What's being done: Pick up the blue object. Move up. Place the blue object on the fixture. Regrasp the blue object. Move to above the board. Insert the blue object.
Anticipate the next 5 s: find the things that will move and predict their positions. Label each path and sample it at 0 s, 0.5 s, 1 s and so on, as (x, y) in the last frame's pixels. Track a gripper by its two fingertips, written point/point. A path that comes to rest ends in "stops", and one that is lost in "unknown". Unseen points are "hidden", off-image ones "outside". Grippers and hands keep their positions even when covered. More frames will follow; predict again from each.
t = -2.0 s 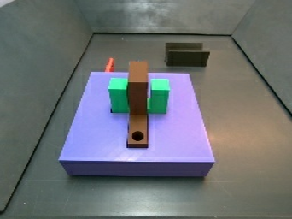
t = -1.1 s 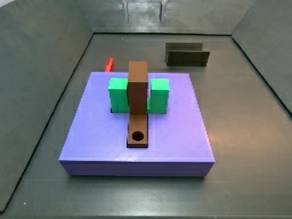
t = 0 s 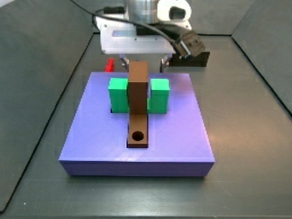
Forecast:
blue hexagonal peg: hidden hidden hidden hidden hidden hidden (137, 69) (137, 61) (141, 51) (155, 46) (168, 40)
gripper: (161, 74)/(130, 75) (157, 78)/(127, 78) (155, 79)/(124, 79) (154, 80)/(124, 80) (145, 79)/(132, 78) (145, 78)/(132, 78) (143, 78)/(130, 78) (143, 64)/(129, 64) (144, 61)/(130, 61) (162, 51)/(147, 51) (176, 40)/(162, 41)

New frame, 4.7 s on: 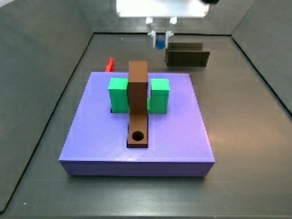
blue hexagonal peg: (160, 44) (173, 38) (183, 39) (189, 44) (191, 45) (193, 46) stops
gripper: (168, 46)/(153, 46) (181, 37)/(167, 38) (191, 38)/(177, 39) (197, 46)/(184, 47) (200, 46)/(187, 48) (208, 46)/(179, 49) (214, 40)/(184, 42) (217, 33)/(187, 34) (220, 30)/(190, 31) (219, 29)/(189, 31) (218, 28)/(187, 33)

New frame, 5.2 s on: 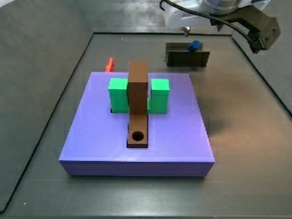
blue hexagonal peg: (193, 47) (193, 47) (193, 47) hidden hidden hidden hidden hidden hidden (207, 5) hidden
gripper: (217, 29)/(187, 33) (213, 40)/(183, 44) (211, 43)/(182, 47) (210, 44)/(181, 47) (210, 44)/(181, 48) (205, 46)/(187, 48) (202, 46)/(189, 48) (202, 46)/(189, 47) (203, 45)/(190, 46) outside/(200, 1) outside

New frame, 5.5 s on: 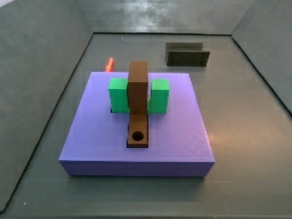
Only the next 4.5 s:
blue hexagonal peg: hidden hidden (139, 0) (141, 34) (143, 68) (142, 92) (138, 107) (139, 115) (139, 122) (138, 123)
gripper: outside outside outside outside (161, 49)/(127, 49) (158, 78)/(126, 78) (153, 98)/(123, 97) (156, 107)/(127, 106) (151, 117)/(124, 116) (154, 119)/(127, 117)

